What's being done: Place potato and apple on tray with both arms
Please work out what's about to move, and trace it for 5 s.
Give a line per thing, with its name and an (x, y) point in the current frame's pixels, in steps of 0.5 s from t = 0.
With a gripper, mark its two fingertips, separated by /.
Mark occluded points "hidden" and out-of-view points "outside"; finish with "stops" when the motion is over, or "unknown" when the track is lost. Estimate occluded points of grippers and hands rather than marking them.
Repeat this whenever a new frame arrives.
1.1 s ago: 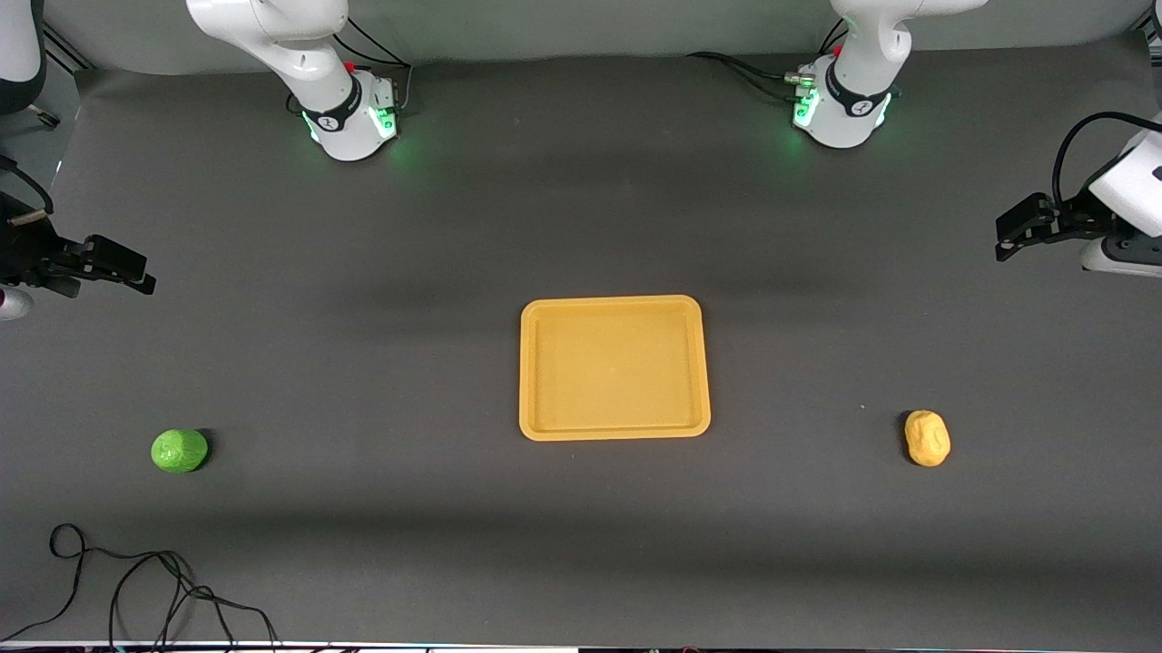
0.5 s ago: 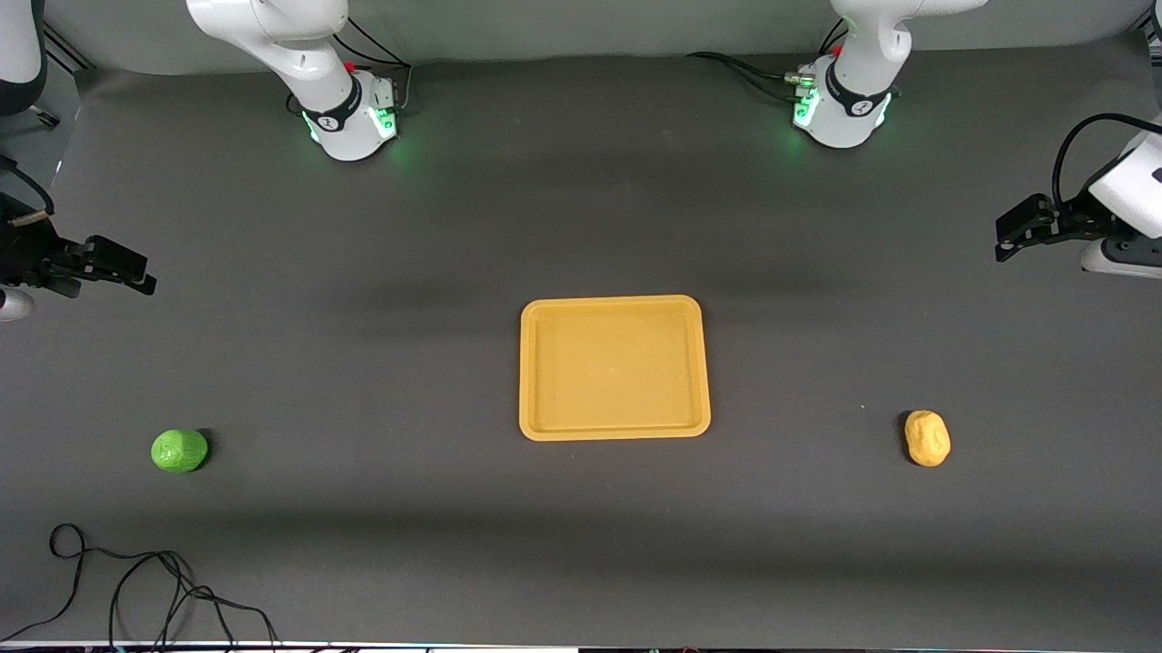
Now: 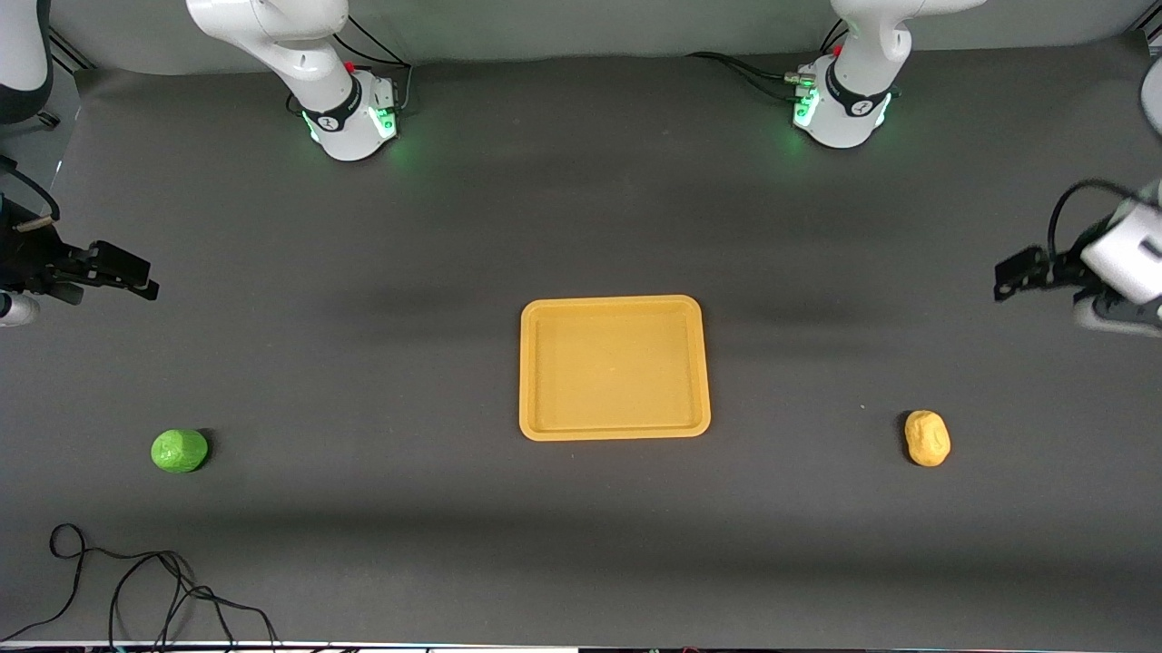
yellow potato: (926, 437) (926, 437) (926, 437) (913, 435) (802, 409) (691, 384) hidden hidden hidden (677, 365) (677, 365)
green apple: (178, 450) (178, 450) (178, 450) (178, 450) (178, 450) (178, 450) (173, 450) (93, 400) (127, 334) (189, 329) (267, 335)
robot's left gripper: (1002, 292)/(1078, 299) (969, 379)/(1033, 386) (928, 437)/(983, 443) (911, 431)/(944, 433) (871, 418)/(897, 416) (678, 386)/(706, 382) (627, 342)/(652, 340) (651, 360)/(677, 357) (661, 362)/(691, 359) (740, 359)/(797, 351) (894, 315)/(965, 313)
robot's right gripper: (84, 297)/(153, 294) (19, 351)/(88, 349) outside/(43, 395) (73, 450)/(130, 444) (135, 459)/(183, 456) (156, 455)/(202, 453) (163, 454)/(194, 453) (82, 414)/(118, 410) (100, 335)/(142, 333) (179, 339)/(220, 338) (248, 341)/(288, 340)

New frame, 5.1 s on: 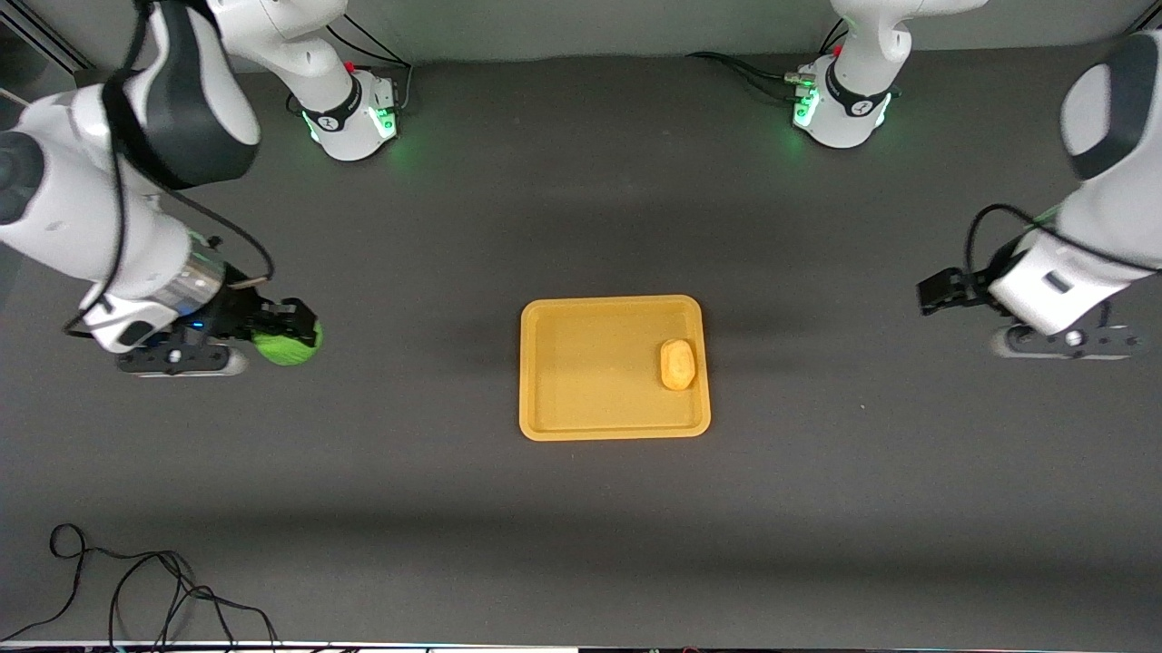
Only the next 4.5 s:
green apple: (287, 336) (499, 341) (583, 340) (610, 356) (605, 373) stops
robot's left gripper: (925, 308)/(997, 307) (1011, 281)/(1093, 288) (1003, 283)/(1084, 290) (1002, 286)/(1082, 293) stops
robot's right gripper: (269, 342)/(309, 340) (472, 344)/(513, 348) (595, 322)/(633, 326) (590, 370)/(623, 375) (581, 375)/(625, 381) (573, 344)/(629, 352) (496, 264)/(562, 274) (242, 291)/(310, 299) (84, 291)/(148, 296) (80, 293)/(146, 294)

